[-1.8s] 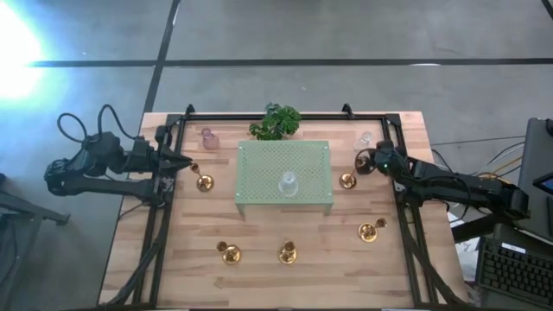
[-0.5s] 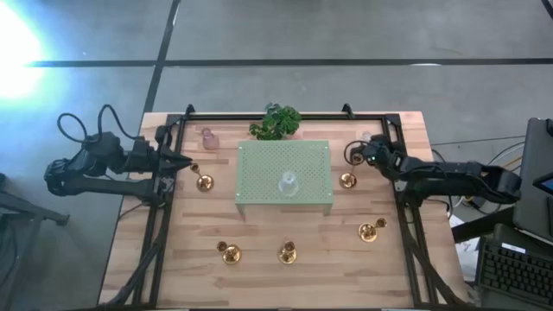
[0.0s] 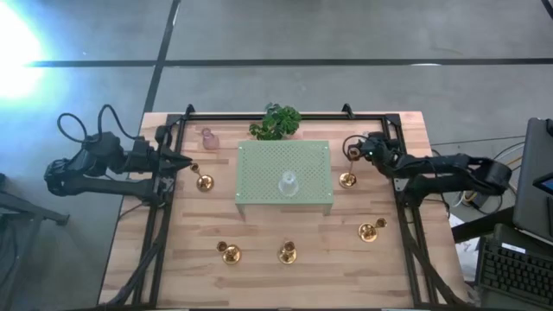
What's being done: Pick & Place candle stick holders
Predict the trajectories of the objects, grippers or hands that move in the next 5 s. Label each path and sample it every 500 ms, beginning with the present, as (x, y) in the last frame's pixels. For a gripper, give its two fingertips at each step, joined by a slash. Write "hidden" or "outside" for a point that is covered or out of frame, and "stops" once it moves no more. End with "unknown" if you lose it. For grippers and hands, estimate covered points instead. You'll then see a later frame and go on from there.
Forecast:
clear glass candle holder: (364, 142) (364, 142) hidden (383, 122) (370, 120) (345, 130) (330, 145) (323, 158) (320, 161) stops
robot's right gripper: (358, 141)/(369, 139) (363, 139)/(367, 138) (372, 139)/(376, 139) (380, 124)/(384, 123) (375, 114)/(378, 112) (346, 129)/(348, 126) (330, 142)/(332, 138) (323, 160)/(325, 156) (321, 160)/(323, 156) stops

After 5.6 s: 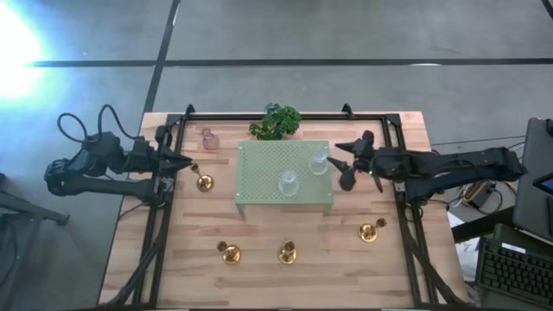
robot's right gripper: (328, 158)/(335, 146) (344, 168)/(343, 153) (356, 202)/(352, 191) (364, 194)/(364, 188) (364, 186)/(367, 181) (364, 183)/(369, 178) (363, 177)/(372, 170) (360, 176)/(369, 169) (355, 174)/(362, 168) (350, 172)/(357, 166) (353, 167)/(355, 166)

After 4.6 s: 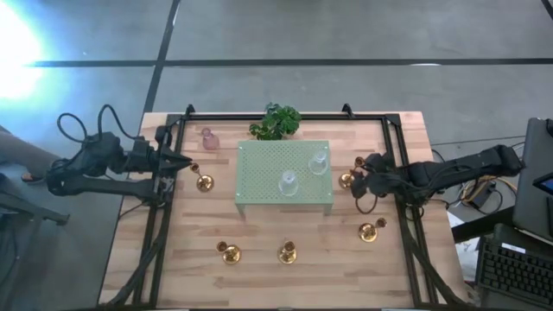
tall brass candlestick: (351, 175) (353, 172) (352, 150) (352, 129) (347, 113) (325, 122) (304, 131) (301, 135) (298, 138) stops
robot's right gripper: (351, 171)/(357, 165) (354, 166)/(354, 166) (358, 156)/(358, 156) (370, 123)/(370, 122) (344, 108)/(344, 108) (321, 112)/(321, 112) (304, 126)/(304, 125) (300, 130)/(300, 130) (297, 132)/(297, 132) (297, 136)/(297, 136) (298, 137)/(298, 135)

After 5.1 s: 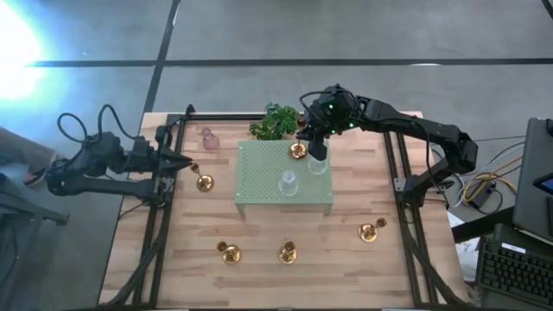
robot's right gripper: (297, 138)/(298, 135) (298, 140)/(299, 132) (331, 136)/(333, 126) (371, 155)/(372, 150) (365, 168)/(365, 168) (368, 173)/(368, 173) (362, 202)/(362, 202) (377, 224)/(377, 224) (381, 245)/(381, 245) (378, 248)/(379, 248) (376, 253)/(376, 253)

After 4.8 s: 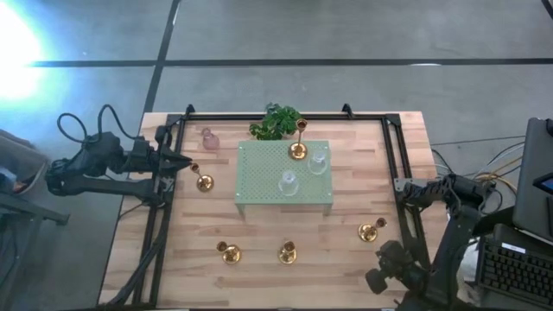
robot's right gripper: (377, 252)/(377, 252) (373, 252)/(373, 252) (368, 250)/(371, 248) (365, 244)/(373, 238) (363, 236)/(368, 233) (365, 236)/(365, 236) (364, 239)/(368, 237) (362, 233)/(374, 226) (362, 229)/(372, 224) (367, 222)/(367, 222) (366, 223)/(366, 223)

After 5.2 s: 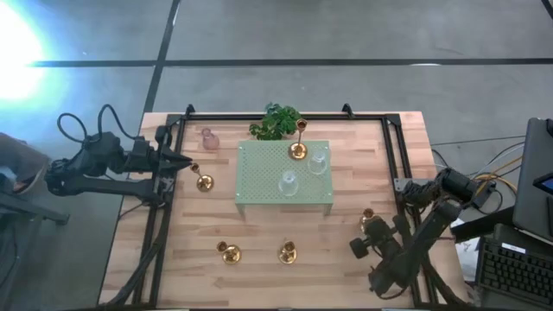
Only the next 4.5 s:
brass candlestick: (368, 220) (358, 210) (348, 199) (338, 188) (327, 182) (316, 183) (316, 180) (315, 182) stops
robot's right gripper: (368, 220)/(368, 220) (362, 203)/(362, 203) (352, 194)/(352, 194) (337, 188)/(337, 188) (327, 183)/(327, 183) (316, 183)/(316, 183) (316, 182)/(316, 182) (314, 184)/(314, 184) (313, 187)/(315, 182) (328, 187)/(331, 177)

